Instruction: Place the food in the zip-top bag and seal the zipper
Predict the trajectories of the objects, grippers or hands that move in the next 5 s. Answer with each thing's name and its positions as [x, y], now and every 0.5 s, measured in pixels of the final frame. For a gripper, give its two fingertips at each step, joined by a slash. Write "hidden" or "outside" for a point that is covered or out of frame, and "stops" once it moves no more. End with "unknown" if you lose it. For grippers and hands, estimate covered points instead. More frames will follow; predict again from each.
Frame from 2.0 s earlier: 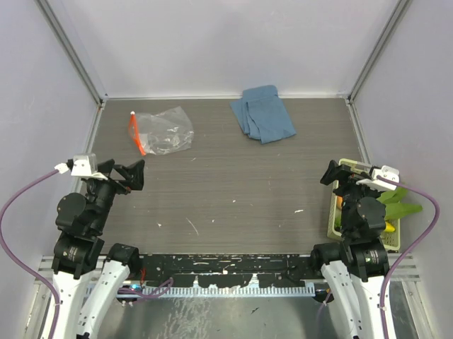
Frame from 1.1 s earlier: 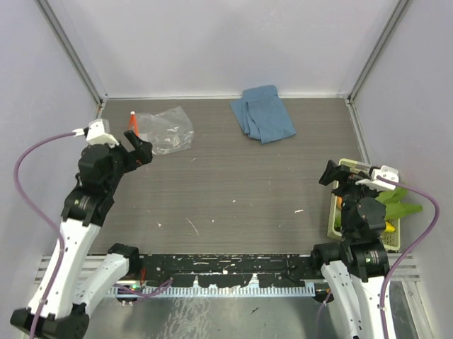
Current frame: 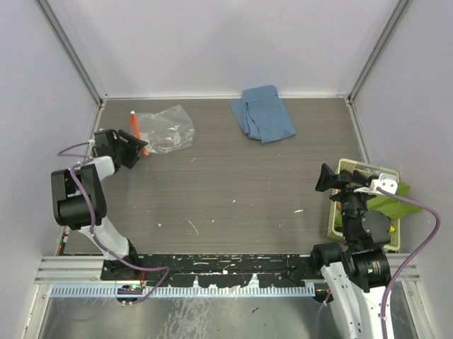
clear zip-top bag with orange zipper: [163, 131] [160, 126] [160, 130] [170, 139] [191, 145] [213, 152] [223, 156] [224, 160] [226, 167] [229, 168] [228, 171]
robot's left gripper: [139, 157]/[145, 143] [145, 144]/[145, 143] [146, 142]/[147, 141] [161, 146]/[161, 146] [180, 151]/[180, 151] [195, 164]/[195, 164] [202, 166]/[203, 167] [205, 168]/[206, 168] [207, 170]/[210, 173] [206, 167]/[223, 180] [217, 157]/[239, 170]
robot's right gripper: [325, 163]/[354, 169] [317, 162]/[345, 166] [303, 158]/[329, 160] [281, 156]/[303, 156] [241, 156]/[260, 155] [225, 141]/[242, 142] [219, 140]/[234, 145] [219, 139]/[233, 145] [224, 146]/[231, 148] [238, 152]/[239, 152] [239, 153]/[239, 153]

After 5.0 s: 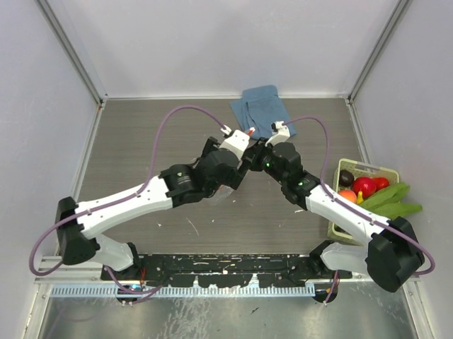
clear zip-top bag with orange zipper: [228, 172] [228, 173] [221, 166] [214, 158] [209, 159] [203, 163] [197, 166] stops
green leafy vegetable: [381, 208] [381, 208] [381, 208] [381, 208] [381, 208] [381, 208] [381, 208] [381, 208] [377, 204] [367, 193] [355, 181]
pale green plastic basket: [365, 205] [365, 205] [365, 205] [365, 205] [365, 205] [365, 205] [365, 205] [365, 205] [362, 201] [353, 191] [344, 180]
small red tomato: [381, 184] [381, 184] [381, 184] [381, 184] [381, 184] [381, 184] [381, 184] [381, 184] [378, 181] [370, 172] hidden
peach: [346, 199] [346, 199] [346, 199] [346, 199] [346, 199] [346, 199] [346, 199] hidden [343, 196] [335, 187] [325, 177]
slim purple eggplant: [358, 233] [358, 233] [358, 233] [358, 233] [358, 233] [358, 233] [358, 233] [358, 233] [355, 230] [347, 220] [339, 208]
robot's left gripper: [217, 157]/[239, 170] [212, 154]/[217, 157] [194, 140]/[195, 140] [195, 151]/[195, 151] [198, 160]/[199, 160] [200, 164]/[200, 164] [195, 167]/[195, 167] stops
robot's right gripper: [239, 153]/[239, 153] [240, 156]/[241, 156] [229, 144]/[229, 144] [219, 154]/[219, 154] [230, 168]/[231, 168] [226, 164]/[233, 165] [255, 162]/[273, 164] [311, 155]/[332, 167] [321, 159]/[342, 172] [304, 146]/[325, 157] [288, 130]/[309, 139]

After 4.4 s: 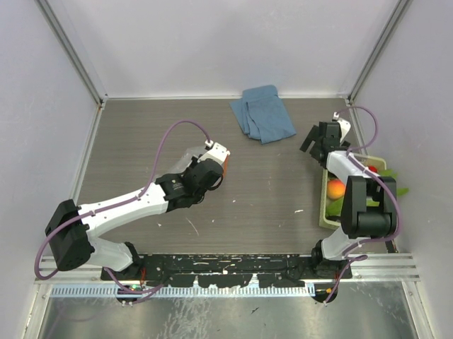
clear zip-top bag with orange zipper: [196, 167] [196, 167] [196, 167] [197, 169] [197, 169] [197, 169] [197, 170] [197, 171] [197, 171] [202, 174] [206, 177]
green leafy vegetable: [368, 194] [356, 182] [345, 170] [345, 170] [345, 170] [344, 170] [341, 168] [333, 151] [311, 128] [280, 125] [253, 132]
pale green plastic basket: [354, 193] [345, 182] [336, 170] stops
small red tomato: [370, 172] hidden hidden hidden hidden hidden [347, 152] hidden [347, 152] stops
peach: [336, 189] [326, 178] [316, 168] [316, 168] [316, 168] [316, 168] [316, 168] [316, 168] [316, 168] [316, 168] hidden
slim purple eggplant: [348, 221] [340, 209] [331, 197] stops
robot's right gripper: [307, 148]/[328, 159] [289, 132]/[310, 141] [295, 130]/[317, 139] [333, 149]/[354, 165] [340, 160]/[357, 178] [344, 161]/[353, 170] [354, 155]/[357, 158] [335, 142]/[338, 144] [309, 125]/[312, 126] [274, 121]/[276, 121] [250, 126]/[252, 124]

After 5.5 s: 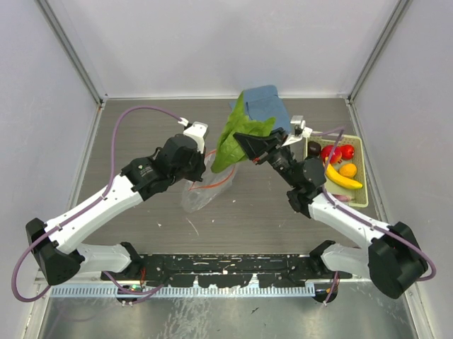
clear zip-top bag with orange zipper: [206, 179] [201, 186] [202, 186] [207, 187] [205, 188] [202, 187] [194, 184] [187, 182] stops
green leafy vegetable: [239, 136] [230, 153] [234, 156] [238, 156] [233, 161] [229, 164] [224, 173] [220, 180] stops
robot's left gripper: [204, 167]/[205, 168] [209, 167]/[210, 167] [214, 170]/[215, 170] [220, 170]/[221, 170] [224, 168]/[224, 168] [214, 167]/[215, 167] [207, 169]/[208, 169] [202, 165]/[202, 165] [204, 164]/[204, 164] stops
robot's right gripper: [235, 133]/[236, 131] [225, 151]/[226, 149] [232, 152]/[234, 151] [234, 151]/[236, 151] [226, 160]/[228, 160] [225, 159]/[233, 157] [217, 165]/[229, 162] [248, 166]/[260, 165] [235, 190]/[244, 191] [228, 184]/[236, 185] [225, 187]/[231, 188]

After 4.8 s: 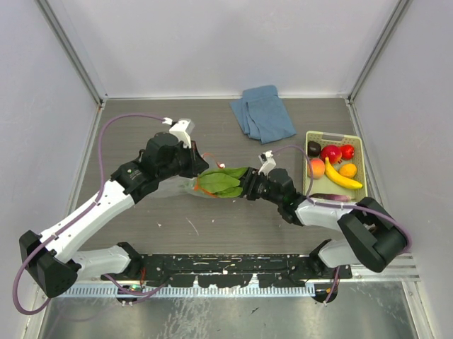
clear zip-top bag with orange zipper: [190, 181] [190, 181] [194, 179] [205, 174] [212, 168] [213, 164] [214, 162] [214, 169] [214, 172] [214, 166] [217, 165]
green leafy vegetable: [222, 182] [223, 179] [223, 171] [225, 157] [226, 147] [225, 143] [223, 146] [218, 165] [214, 176] [214, 172] [218, 171]
robot's left gripper: [207, 164]/[207, 164] [210, 164]/[211, 164] [207, 165]/[207, 165] [195, 157]/[196, 157] [197, 162]/[198, 162] [195, 160]/[196, 160] [193, 157]/[194, 157] [198, 166]/[198, 166] [198, 166]/[198, 166] [196, 160]/[197, 161] [198, 160]/[199, 160]
robot's right gripper: [226, 187]/[233, 188] [222, 183]/[227, 185] [225, 174]/[225, 174] [231, 151]/[231, 151] [232, 149]/[232, 149] [238, 146]/[238, 146] [234, 139]/[234, 139] [230, 148]/[232, 148] [232, 151]/[235, 150] [235, 142]/[235, 142] [236, 136]/[236, 136]

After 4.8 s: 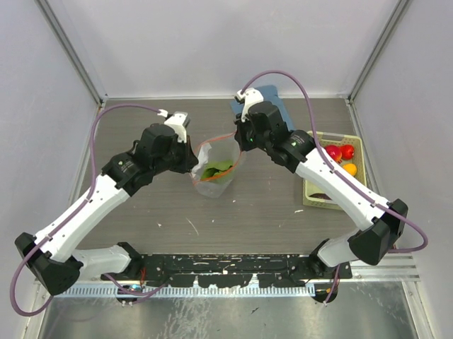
clear zip-top bag with orange zipper: [217, 165] [219, 164] [222, 163] [217, 162] [211, 162] [210, 163] [209, 164] [210, 165] [205, 156] [203, 156] [205, 162]
green leafy vegetable: [217, 172] [218, 171] [219, 171] [213, 170] [207, 170] [204, 171] [203, 173] [206, 174] [200, 164] [199, 163] [202, 169]
robot's left gripper: [197, 160]/[197, 160] [199, 165]/[199, 165] [193, 165]/[199, 167] [192, 176]/[199, 177] [190, 162]/[190, 162] [183, 160]/[183, 160] [189, 168]/[189, 168] [193, 167]/[193, 167] [186, 152]/[186, 152] [184, 163]/[184, 163] [180, 156]/[197, 160]
robot's right gripper: [237, 137]/[237, 137] [238, 138]/[238, 138] [236, 136]/[236, 136] [230, 134]/[230, 134] [237, 134]/[237, 134] [235, 135]/[235, 135] [231, 141]/[237, 139] [233, 149]/[242, 147] [231, 139]/[231, 139] [227, 143]/[227, 143] [222, 142]/[222, 142]

